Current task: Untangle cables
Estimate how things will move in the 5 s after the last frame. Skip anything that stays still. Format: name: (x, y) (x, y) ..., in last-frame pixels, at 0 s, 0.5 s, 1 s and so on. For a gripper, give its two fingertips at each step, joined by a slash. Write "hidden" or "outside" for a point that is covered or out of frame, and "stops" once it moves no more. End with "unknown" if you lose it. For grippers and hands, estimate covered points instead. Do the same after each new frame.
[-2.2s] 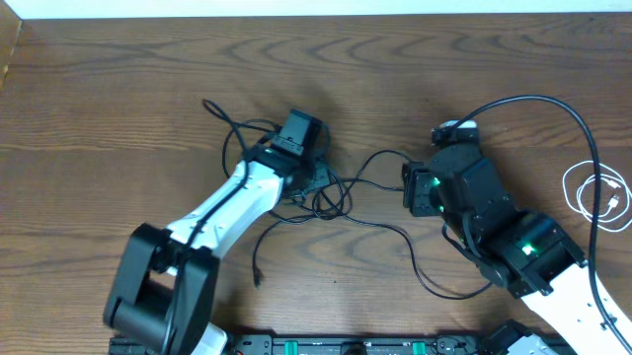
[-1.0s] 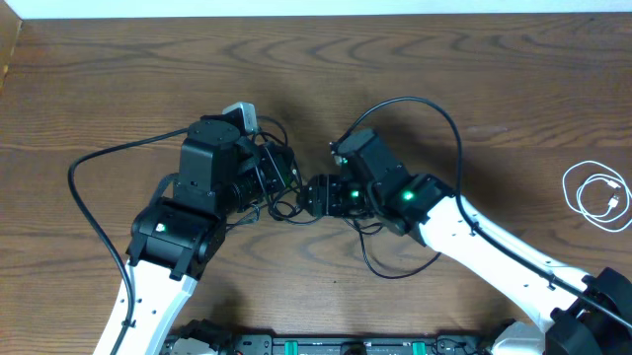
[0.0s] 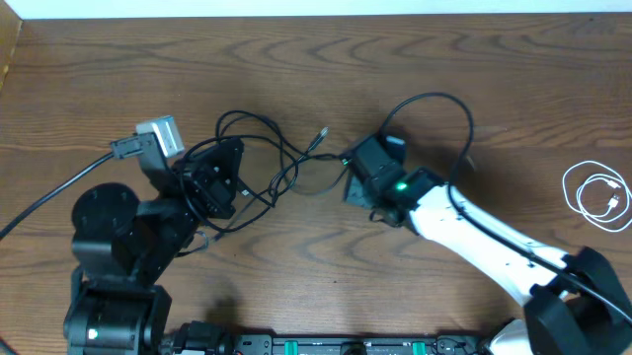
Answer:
long black cable: (311, 170) (341, 150) (342, 153) (341, 174) (321, 198) (323, 195) (325, 194) (333, 186) (339, 181) (334, 191) (333, 199)
short black cable: (242, 173) (245, 173) (229, 183) (226, 208) (223, 216) (227, 203) (231, 197) (245, 184) (261, 166) (268, 154) (258, 147)
robot's left gripper: (238, 140)/(240, 140) (201, 146)/(203, 146) (145, 183)/(147, 182) (105, 202)/(106, 200) (134, 186)/(135, 184) (173, 154)/(175, 152) (174, 155)/(178, 152) (178, 157)/(180, 156) (203, 151)/(203, 148) (236, 132)/(234, 130) (224, 89)/(222, 87)
robot's right gripper: (355, 181)/(381, 189) (424, 166)/(450, 177) (431, 162)/(464, 172) (461, 163)/(498, 175) (401, 168)/(432, 171) (329, 200)/(359, 175) (318, 221)/(328, 209) (322, 194)/(322, 194) (350, 178)/(350, 178) (321, 215)/(321, 215) (328, 230)/(328, 230)

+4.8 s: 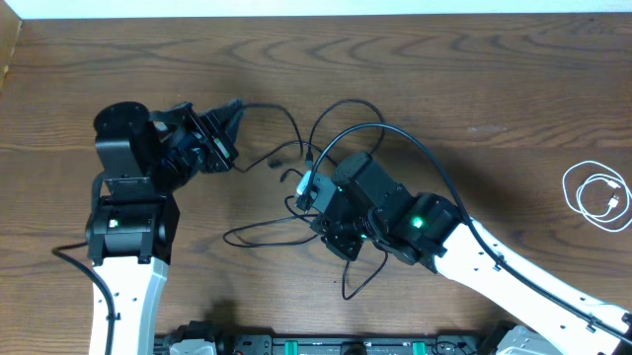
long black cable: (331, 197) (336, 201) (359, 172) (377, 174) (383, 175) (383, 175) (381, 173) (374, 161) (371, 164) stops
short black cable: (272, 146) (237, 148) (202, 172) (219, 183) (237, 189) (251, 191) stops
robot's left gripper: (240, 103)/(239, 101) (177, 86)/(176, 84) (142, 104)/(142, 103) (186, 148)/(188, 146) (239, 166)/(240, 164) (266, 163)/(299, 143) (281, 147)/(312, 133) stops
robot's right gripper: (315, 225)/(315, 225) (351, 217)/(351, 217) (384, 148)/(384, 148) (374, 160)/(389, 154) (393, 175)/(443, 182) (399, 170)/(446, 186) (399, 165)/(434, 167) (399, 149)/(399, 149) (393, 141)/(395, 141) (353, 175)/(384, 172) (356, 176)/(382, 173)

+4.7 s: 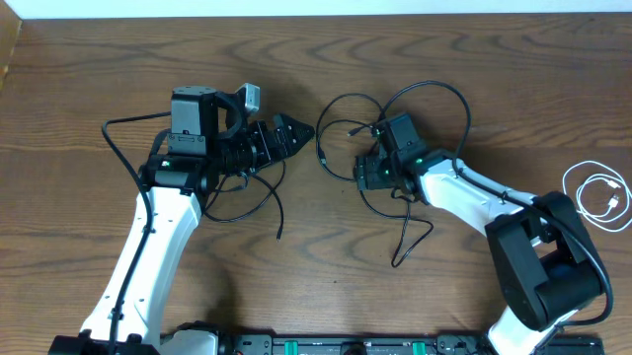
long black cable: (370, 169) (370, 165) (403, 140) (491, 77) (505, 58) (513, 66) (522, 69) stops
robot's right gripper: (356, 171)/(387, 169) (364, 173)/(374, 172) (418, 144)/(418, 144) (528, 39)/(528, 39) (542, 32)/(542, 32) (538, 25)/(561, 40) (536, 39)/(578, 63) (504, 79)/(550, 109) (483, 112)/(496, 130) (511, 33)/(512, 34) (438, 63)/(479, 78)

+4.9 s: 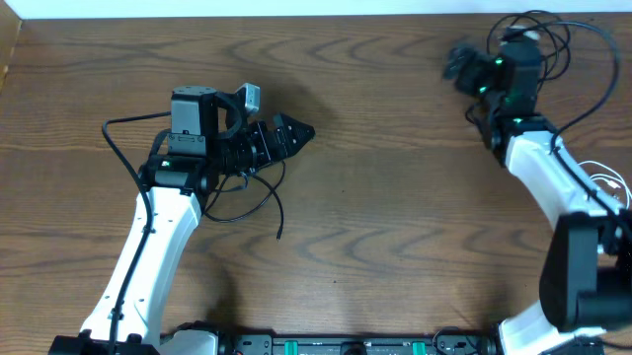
short black cable: (251, 191) (251, 191) (251, 191) (251, 191) (252, 191) (255, 188) (262, 186) (269, 183) (308, 143) stops
robot's left gripper: (280, 147)/(312, 133) (282, 147)/(311, 127) (218, 141)/(258, 122) (215, 196)/(258, 175) (268, 209)/(310, 198) (245, 198)/(287, 186) (252, 200)/(286, 190) (274, 189)/(277, 188) (311, 137)/(333, 128) (278, 151)/(320, 141) (229, 143)/(276, 129)
robot's right gripper: (451, 52)/(491, 69) (430, 122)/(474, 137) (386, 165)/(428, 172) (388, 158)/(430, 166) (390, 160)/(433, 167) (392, 164)/(435, 170) (392, 167)/(436, 173) (400, 172)/(446, 178) (403, 173)/(449, 179) (398, 172)/(443, 178) (334, 167)/(375, 152)

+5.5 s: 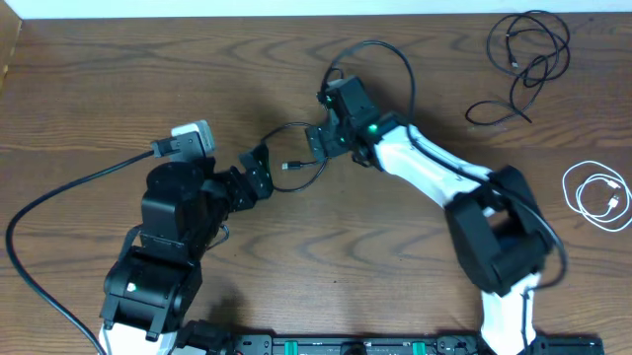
short black cable: (310, 143) (304, 144) (350, 151) (395, 158) (460, 172) (512, 166) (576, 111) (620, 174) hidden hidden (620, 150)
robot's left gripper: (214, 160)/(265, 150) (214, 165)/(265, 155) (212, 191)/(263, 180) (212, 198)/(263, 187) stops
robot's right gripper: (312, 137)/(350, 122) (325, 137)/(336, 132) (336, 152)/(336, 152) (400, 173)/(400, 173) (494, 124)/(494, 124) (518, 128)/(518, 128) outside outside outside outside outside

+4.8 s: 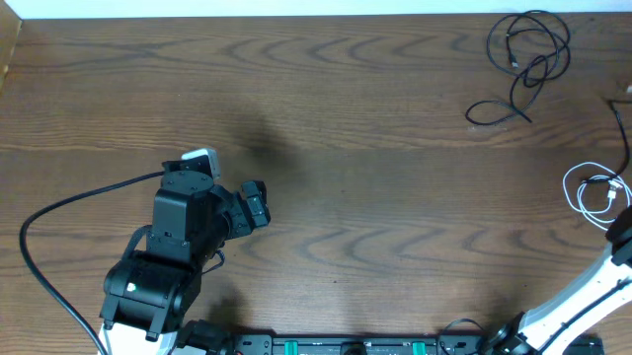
short black cable: (619, 138) (620, 169) (625, 129) (622, 122) (624, 122) (609, 111) (604, 108) (608, 111) stops
robot's right gripper: outside outside outside outside outside outside (619, 139)/(619, 139) outside outside (626, 207)/(626, 207) (607, 210)/(607, 210)

